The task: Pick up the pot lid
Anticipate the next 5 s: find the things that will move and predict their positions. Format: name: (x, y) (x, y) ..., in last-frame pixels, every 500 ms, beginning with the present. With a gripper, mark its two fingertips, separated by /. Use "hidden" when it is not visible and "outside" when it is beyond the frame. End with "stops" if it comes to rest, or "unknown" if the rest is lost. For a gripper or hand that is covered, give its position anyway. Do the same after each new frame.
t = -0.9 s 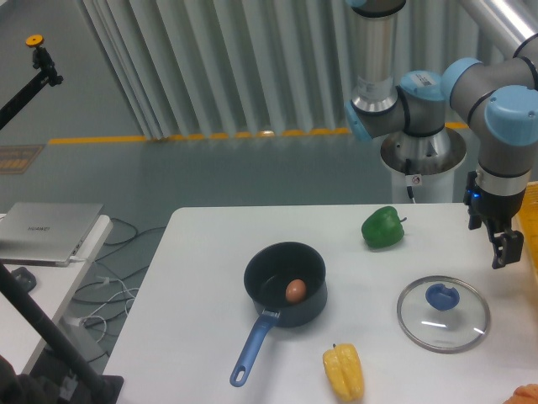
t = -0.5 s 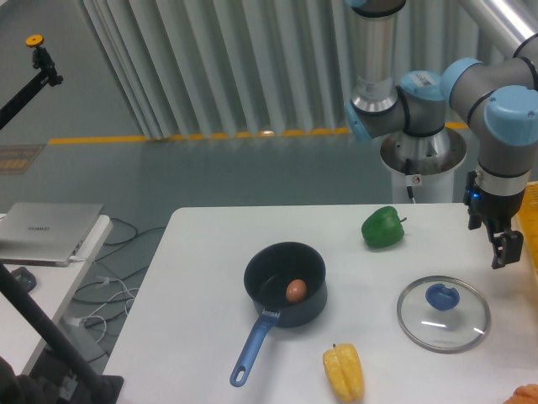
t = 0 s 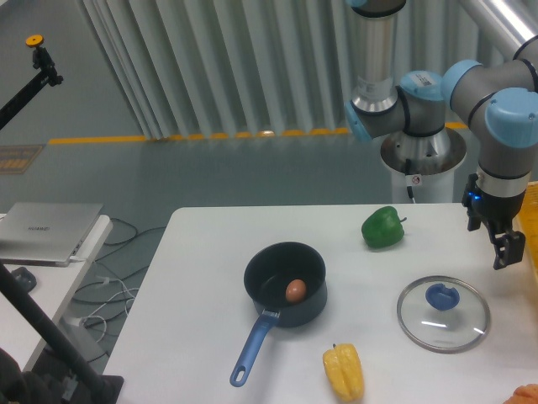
robot gripper: (472, 230)/(499, 268) (461, 238)/(502, 269) (430, 267)/(474, 294) (414, 283)/(460, 308) (416, 284)/(462, 307) (417, 286)/(463, 307) (417, 289)/(463, 310) (416, 291)/(462, 313) (419, 292)/(459, 312) (423, 291)/(453, 308) (423, 290)/(452, 306)

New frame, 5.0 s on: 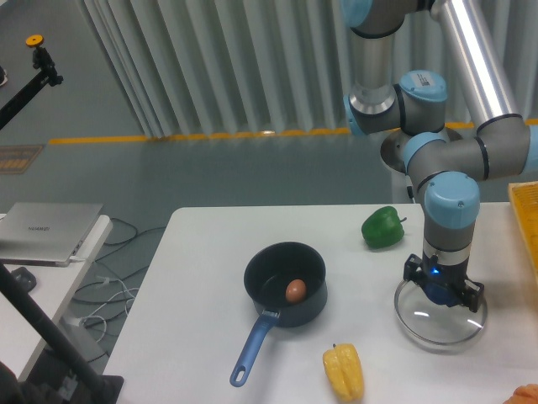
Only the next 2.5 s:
glass pot lid with blue knob: (440, 308) (444, 306) (454, 294) (466, 273) (477, 260) (487, 252)
robot gripper: (423, 290)/(452, 306) (425, 287)/(456, 305) (435, 275)/(464, 292) (447, 252)/(474, 271) (461, 237)/(484, 259) (472, 228)/(492, 251)

